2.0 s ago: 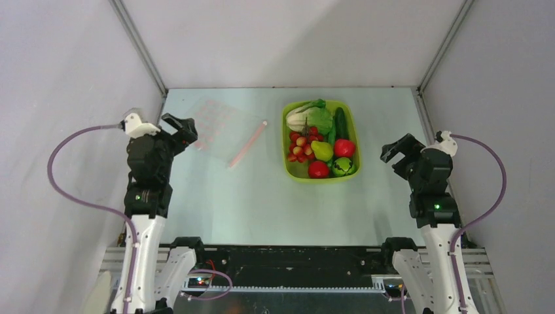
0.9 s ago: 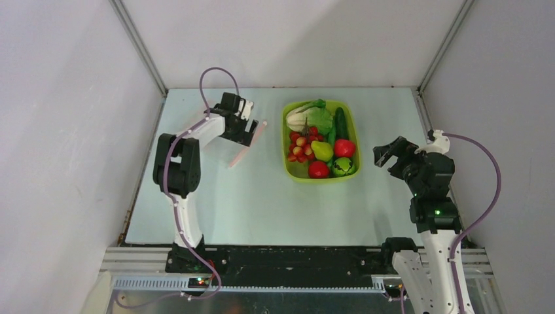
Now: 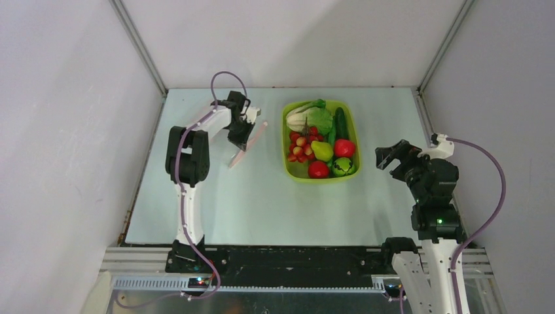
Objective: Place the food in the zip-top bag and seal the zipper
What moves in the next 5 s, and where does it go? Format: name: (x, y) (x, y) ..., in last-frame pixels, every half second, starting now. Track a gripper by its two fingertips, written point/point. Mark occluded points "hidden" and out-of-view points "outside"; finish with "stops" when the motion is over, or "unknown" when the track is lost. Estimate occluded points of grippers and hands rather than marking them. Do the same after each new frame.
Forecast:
clear zip-top bag: (228, 133) (231, 143) (235, 154) (243, 169) (247, 176) (248, 172) (253, 170) (258, 174) (257, 173) (246, 163) (250, 175)
left gripper: (243, 148)/(245, 149) (250, 149)/(252, 151) (257, 153)/(259, 155) (266, 170)/(267, 171) (269, 177)/(270, 179) (251, 175)/(252, 177) (240, 174)/(243, 177) (251, 177)/(257, 178) (251, 176)/(255, 177) (229, 169)/(232, 171) (246, 176)/(249, 177)
right gripper: (379, 167)/(377, 150) (353, 171)/(351, 158) (327, 175)/(324, 165) (296, 176)/(291, 164) (276, 177)/(272, 164) (276, 178)/(272, 168) (278, 181)/(275, 172) (276, 181)/(272, 174) (274, 177)/(270, 172) (270, 165)/(267, 161) (284, 167)/(281, 164)

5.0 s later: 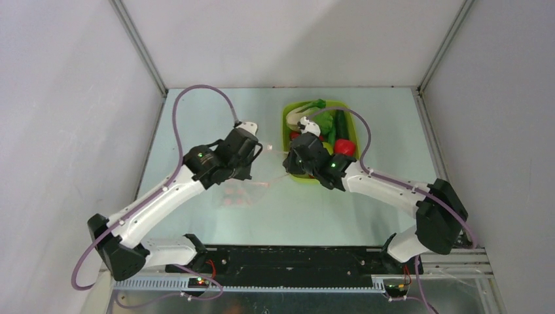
clear zip-top bag: (251, 177) (252, 177) (246, 175) (239, 173) (236, 172) (236, 172) (237, 172) (237, 172) (237, 172) (241, 171) (243, 171)
bunch of red lychees: (303, 145) (303, 145) (303, 145) (303, 145) (302, 146) (302, 147) (302, 149) (302, 151) (304, 149) (312, 138) (301, 135)
yellow-green pear: (322, 150) hidden hidden (322, 150) (322, 151) (322, 152) (323, 152) (324, 153) (324, 155) (304, 151) (295, 151)
left gripper: (248, 177)/(251, 178) (262, 176)/(264, 177) (257, 170)/(259, 171) (251, 164)/(254, 165) (249, 162)/(252, 162) (249, 162)/(252, 163) (250, 162)/(252, 163) (250, 162)/(252, 163) (250, 162)/(253, 163) (253, 164)/(256, 165) (255, 165)/(258, 166)
right gripper: (285, 167)/(283, 164) (293, 164)/(290, 160) (302, 161)/(300, 149) (310, 158)/(309, 138) (311, 154)/(313, 134) (305, 148)/(313, 136) (299, 143)/(312, 138) (300, 143)/(309, 140) (303, 139)/(308, 137) (307, 124)/(307, 119) (297, 117)/(293, 111)

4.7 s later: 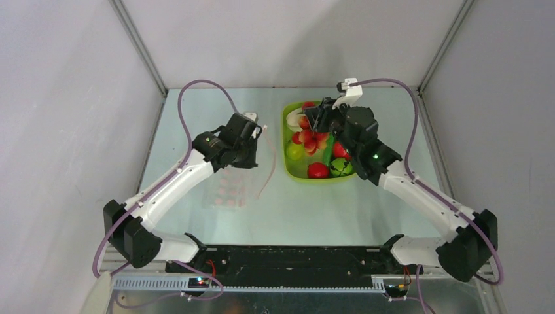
clear zip-top bag: (242, 171) (245, 172) (248, 173) (250, 176) (248, 176) (243, 169) (241, 171) (241, 181) (255, 177) (265, 172) (252, 166)
bunch of red lychees: (310, 132) (292, 138) (276, 140) (268, 144) (269, 153) (268, 164) (269, 170) (271, 170) (269, 171) (265, 174) (247, 175)
left gripper: (254, 165)/(257, 166) (256, 166)/(258, 167) (254, 166)/(257, 167) (253, 167)/(256, 168) (253, 167)/(256, 168) (253, 163)/(255, 163) (253, 161)/(256, 162) (255, 161)/(257, 162) (257, 163)/(260, 164) (257, 163)/(259, 164) (241, 152)/(244, 153)
right gripper: (307, 115)/(304, 109) (286, 118)/(284, 113) (274, 119)/(271, 114) (267, 123)/(264, 118) (267, 135)/(264, 130) (264, 149)/(261, 145) (262, 157)/(259, 151) (261, 155)/(258, 148) (261, 152)/(258, 140) (263, 152)/(257, 136) (282, 154)/(272, 137)

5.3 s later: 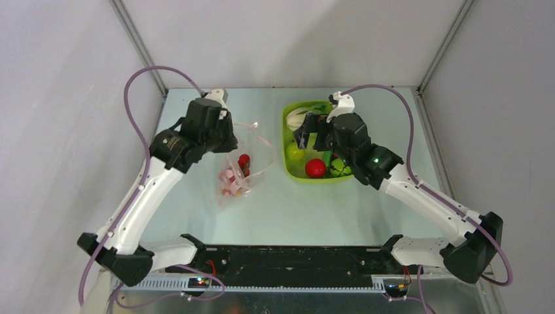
clear zip-top bag: (242, 164) (227, 147) (225, 165) (225, 167) (227, 166) (231, 165) stops
bunch of red lychees: (234, 175) (227, 153) (215, 177) (214, 179) (216, 178) (224, 177) stops
yellow-green pear: (295, 151) (295, 151) (295, 151) (295, 151) (297, 150) (297, 149) (300, 130) (254, 123) (251, 134) (248, 145) (243, 164)
left gripper: (234, 146)/(237, 147) (214, 137)/(217, 137) (229, 144)/(232, 145) (235, 151)/(237, 152) (232, 150)/(234, 150) stops
right gripper: (301, 148)/(296, 134) (308, 148)/(322, 148) (300, 150)/(314, 150) (291, 152)/(306, 154) (288, 151)/(305, 154) (290, 152)/(305, 155) (290, 137)/(306, 139) (265, 153)/(247, 136) (257, 162)/(244, 145) (250, 172)/(240, 154) (263, 169)/(262, 157)

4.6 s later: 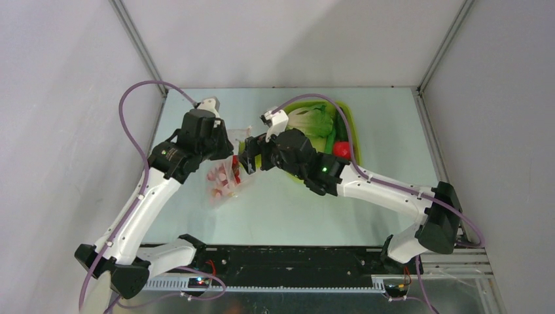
yellow-green pear: (248, 153) (242, 168) (236, 183) (232, 193) stops
red pomegranate: hidden hidden hidden (315, 168) (314, 169) (312, 169) (314, 157) (295, 140) (266, 144) (246, 159) (242, 174)
right gripper: (249, 173)/(239, 156) (267, 168)/(268, 158) (285, 163)/(297, 159) (299, 163)/(320, 163) (300, 166)/(322, 167) (300, 170)/(323, 171) (302, 159)/(325, 160) (291, 156)/(285, 141) (267, 165)/(254, 148) (250, 172)/(236, 156) (262, 161)/(252, 146)

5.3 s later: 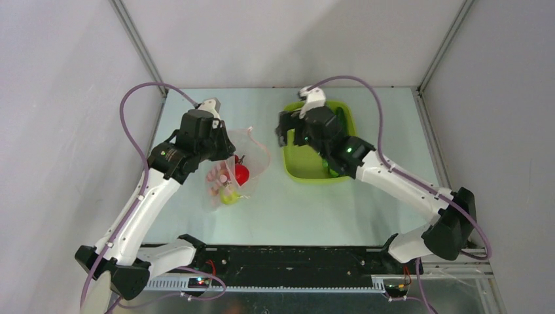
red tomato: hidden hidden (343, 150) hidden hidden hidden hidden hidden (339, 145) (334, 140) (329, 134)
right gripper: (283, 145)/(278, 129) (296, 150)/(304, 141) (310, 156)/(329, 153) (317, 155)/(337, 153) (322, 153)/(343, 151) (325, 154)/(345, 152) (328, 156)/(348, 153) (327, 150)/(349, 149) (325, 144)/(349, 146) (321, 140)/(344, 142) (316, 137)/(339, 138)

